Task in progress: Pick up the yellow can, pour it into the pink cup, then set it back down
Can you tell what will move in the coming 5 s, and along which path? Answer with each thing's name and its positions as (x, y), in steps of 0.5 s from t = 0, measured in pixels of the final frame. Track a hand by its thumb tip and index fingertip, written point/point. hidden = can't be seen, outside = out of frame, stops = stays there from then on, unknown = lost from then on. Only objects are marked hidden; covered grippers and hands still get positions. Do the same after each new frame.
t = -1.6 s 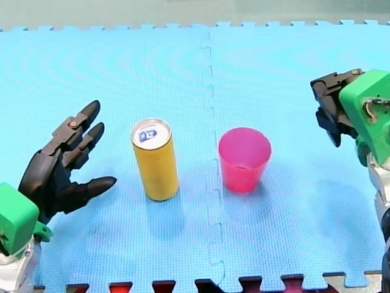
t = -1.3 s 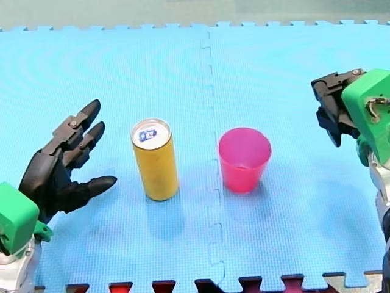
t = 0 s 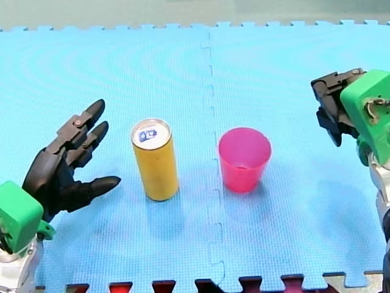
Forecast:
left robot hand: (119, 179)/(103, 100) (119, 179)/(103, 100) (118, 179)/(102, 100) (118, 179)/(101, 100) (118, 178)/(101, 99) (120, 178)/(103, 99) (121, 176)/(104, 100) (122, 175)/(105, 101) (130, 169)/(111, 100) (144, 164)/(123, 98) (153, 167)/(136, 100)

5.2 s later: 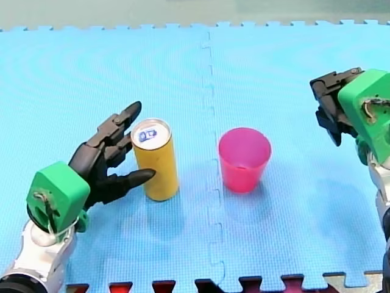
yellow can: (156, 161) (156, 161) (156, 161) (156, 161) (156, 161) (156, 161) (156, 161) (156, 160) (156, 160) (151, 151) (147, 150)
left robot hand: (155, 172)/(140, 103) (154, 169)/(141, 104) (153, 170)/(142, 106) (153, 173)/(141, 107) (151, 176)/(141, 110) (157, 179)/(146, 112) (167, 178)/(156, 112) (172, 174)/(160, 110) (174, 172)/(163, 110) (170, 157)/(156, 110) (167, 155)/(151, 109)

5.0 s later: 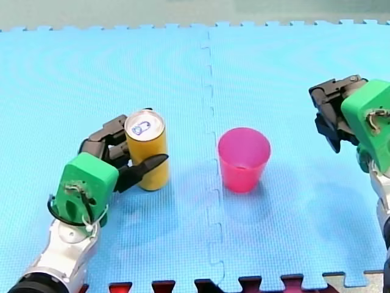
yellow can: (148, 151) (136, 142) (136, 122) (137, 105) (149, 107) (164, 107) (175, 105) (186, 104) (195, 101) (195, 104) (195, 106)
left robot hand: (168, 156)/(152, 109) (154, 143)/(133, 104) (156, 124)/(134, 87) (159, 109)/(137, 72) (172, 110)/(154, 72) (186, 109)/(171, 70) (196, 110)/(183, 68) (207, 111)/(196, 67) (216, 109)/(205, 63) (214, 120)/(209, 69) (211, 131)/(212, 75)
right robot hand: (337, 153)/(336, 129) (335, 151)/(333, 129) (332, 152)/(330, 129) (330, 153)/(327, 130) (327, 154)/(325, 131) (324, 156)/(323, 132) (322, 157)/(322, 133) (317, 158)/(318, 134) (314, 157)/(316, 134) (313, 157)/(315, 133) (311, 157)/(315, 132)

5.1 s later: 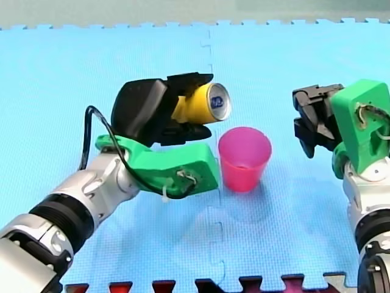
yellow can: (195, 107) (195, 110) (194, 110) (196, 111) (196, 109) (192, 102) (184, 90) (143, 101) (119, 118) (114, 126) (116, 126)
left robot hand: (211, 134)/(213, 76) (209, 139)/(217, 81) (207, 140)/(217, 82) (210, 141)/(220, 83) (210, 139)/(221, 81) (208, 129)/(213, 71) (206, 113)/(196, 53) (172, 113)/(141, 57) (147, 127)/(113, 75) (138, 131)/(103, 84) (137, 128)/(103, 83)
right robot hand: (310, 157)/(314, 131) (310, 156)/(311, 131) (311, 157)/(310, 132) (312, 156)/(311, 132) (315, 154)/(313, 130) (316, 153)/(316, 129) (318, 154)/(319, 129) (321, 158)/(322, 132) (323, 160)/(325, 134) (327, 160)/(329, 135) (330, 161)/(332, 136)

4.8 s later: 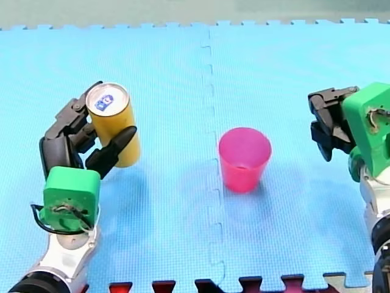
yellow can: (115, 125) (118, 127) (120, 129) (124, 142) (131, 146) (138, 145) (140, 145) (143, 145) (143, 146) stops
left robot hand: (135, 128)/(101, 82) (138, 128)/(104, 84) (141, 129)/(107, 86) (146, 141)/(114, 99) (151, 143)/(119, 102) (155, 140)/(121, 105) (157, 140)/(121, 106) (161, 143)/(128, 104) (165, 148)/(127, 101) (168, 153)/(121, 100) (168, 154)/(115, 98)
right robot hand: (328, 161)/(330, 136) (332, 161)/(333, 136) (335, 161)/(336, 136) (338, 160)/(338, 135) (341, 159)/(342, 134) (344, 156)/(344, 131) (345, 155)/(345, 130) (346, 154)/(346, 130) (345, 154)/(345, 130) stops

